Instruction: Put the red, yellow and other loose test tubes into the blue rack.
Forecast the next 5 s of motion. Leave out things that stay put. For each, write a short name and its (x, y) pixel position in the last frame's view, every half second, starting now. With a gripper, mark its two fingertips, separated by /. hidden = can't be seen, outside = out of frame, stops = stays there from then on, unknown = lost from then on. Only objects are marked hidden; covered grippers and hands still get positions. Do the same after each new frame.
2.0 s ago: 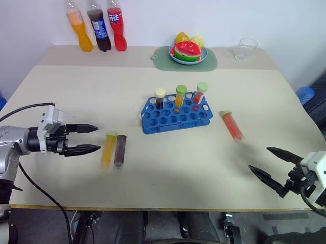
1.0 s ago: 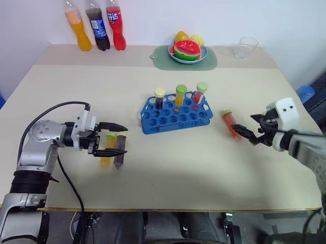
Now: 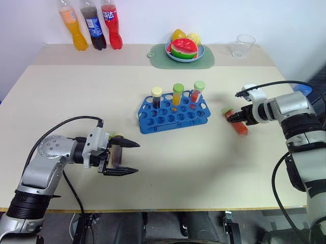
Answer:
red test tube with green cap: (235, 121) (230, 120) (213, 94) (208, 98) (203, 100) (204, 108) (203, 109) (207, 109) (207, 109) (209, 110) (210, 110)
yellow test tube with green cap: (105, 150) (108, 150) (107, 150) (106, 150) (105, 151) (106, 150) (106, 150) (108, 149) (106, 148) (103, 142) (103, 126)
blue test tube rack: (174, 112) (177, 112) (176, 112) (175, 113) (174, 113) (175, 113) (175, 113) (177, 113) (178, 113) (179, 113) (181, 113)
left gripper: (141, 146)/(139, 170) (143, 135)/(144, 159) (152, 129)/(153, 150) (148, 126)/(151, 148) (143, 124)/(148, 146) (140, 119)/(147, 139) (114, 112)/(130, 120) (105, 126)/(108, 129) (109, 134)/(112, 138) (112, 131)/(115, 134) (109, 114)/(111, 116)
right gripper: (227, 120)/(231, 116) (220, 118)/(228, 112) (205, 88)/(216, 83) (201, 92)/(212, 89) (198, 95)/(209, 94) (190, 107)/(213, 101) (203, 135)/(221, 117) (192, 148)/(202, 125) (191, 161)/(197, 134) (191, 165)/(197, 137) (194, 165)/(201, 136)

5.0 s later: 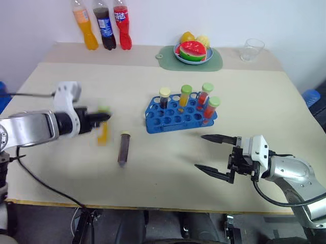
yellow test tube with green cap: (103, 126) (148, 101) (175, 102) (177, 88) (190, 95) (198, 106) (196, 105) (195, 109) (190, 113) (186, 112) (188, 112)
dark test tube with cream cap: (124, 148) (125, 148) hidden (127, 148) (134, 148) hidden hidden hidden (134, 149) stops
left gripper: (109, 114)/(111, 116) (151, 89)/(157, 95) (177, 91)/(184, 98) (179, 75)/(185, 81) (193, 82)/(199, 89) (202, 94)/(208, 103) (201, 94)/(206, 103) (199, 94)/(205, 104) (186, 83)/(195, 96) (145, 109)/(149, 114) (134, 128)/(141, 133)
right gripper: (194, 165)/(201, 136) (201, 155)/(212, 130) (214, 155)/(228, 132) (214, 149)/(233, 131) (205, 144)/(226, 130) (207, 150)/(229, 136) (210, 151)/(232, 137) (210, 151)/(232, 136) (207, 152)/(227, 136) (196, 154)/(210, 135) (193, 158)/(205, 139)

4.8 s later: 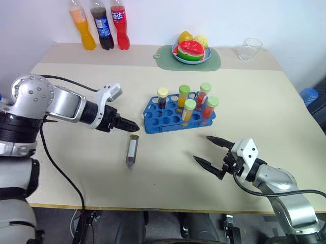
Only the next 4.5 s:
dark test tube with cream cap: (132, 150) (132, 150) (131, 147) (133, 136) (142, 125) (155, 116) (167, 107) (169, 107) (167, 111) (167, 116)
left gripper: (136, 124)/(140, 129) (131, 135)/(143, 139) (131, 137)/(141, 141) (137, 125)/(142, 128) (147, 112)/(151, 116) (157, 103)/(163, 109) (168, 95)/(174, 103) (170, 94)/(176, 102) (168, 99)/(174, 107) (167, 103)/(177, 117)
right gripper: (193, 156)/(206, 137) (192, 162)/(204, 141) (191, 168)/(201, 144) (189, 166)/(197, 142) (188, 162)/(196, 138) (188, 159)/(197, 136) (187, 156)/(198, 134) stops

